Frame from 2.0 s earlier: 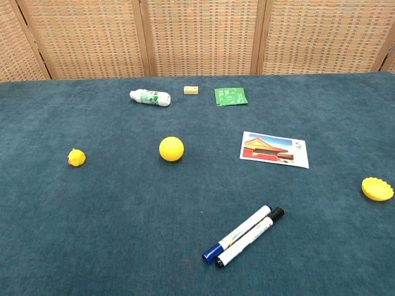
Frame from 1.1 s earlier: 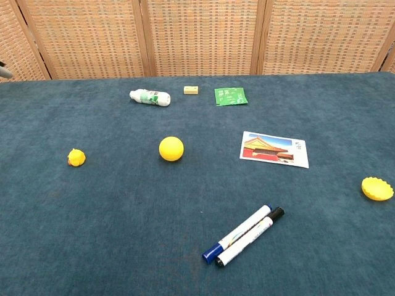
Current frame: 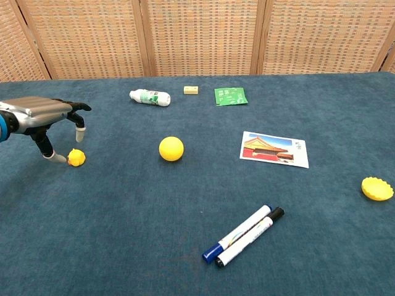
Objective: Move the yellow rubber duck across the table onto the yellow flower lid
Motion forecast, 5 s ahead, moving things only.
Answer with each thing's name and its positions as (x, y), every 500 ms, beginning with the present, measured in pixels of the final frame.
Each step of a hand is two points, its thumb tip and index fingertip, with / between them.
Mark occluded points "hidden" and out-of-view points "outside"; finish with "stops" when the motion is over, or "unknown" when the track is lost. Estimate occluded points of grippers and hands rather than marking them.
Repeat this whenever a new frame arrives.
yellow rubber duck: (77, 158) (77, 158) (80, 150) (147, 126) (202, 159) (215, 178) (215, 183) stops
left robot hand: (65, 160)/(79, 141) (72, 164)/(80, 149) (75, 157)/(82, 142) (138, 133)/(152, 115) (194, 165)/(209, 150) (208, 182)/(223, 170) (203, 186)/(257, 143) (135, 87)/(175, 8) outside outside outside
right robot hand: outside outside outside outside outside outside outside outside outside (338, 153)/(296, 107) (246, 170)/(209, 140)

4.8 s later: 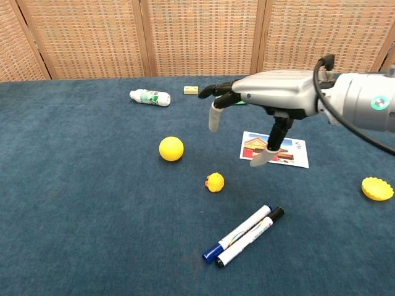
yellow rubber duck: (215, 183) (215, 183) (215, 183) (215, 183) (216, 183) (238, 157) (328, 155) (375, 171) (381, 179) (383, 184) (381, 186)
right robot hand: (252, 164)/(213, 129) (238, 179)/(204, 156) (236, 185)/(203, 164) (233, 190)/(204, 172) (228, 189)/(207, 176) (248, 162)/(231, 150) (339, 161)/(319, 148) (387, 177)/(365, 163) (393, 183)/(372, 171) (394, 189)/(372, 176) (394, 188)/(367, 165)

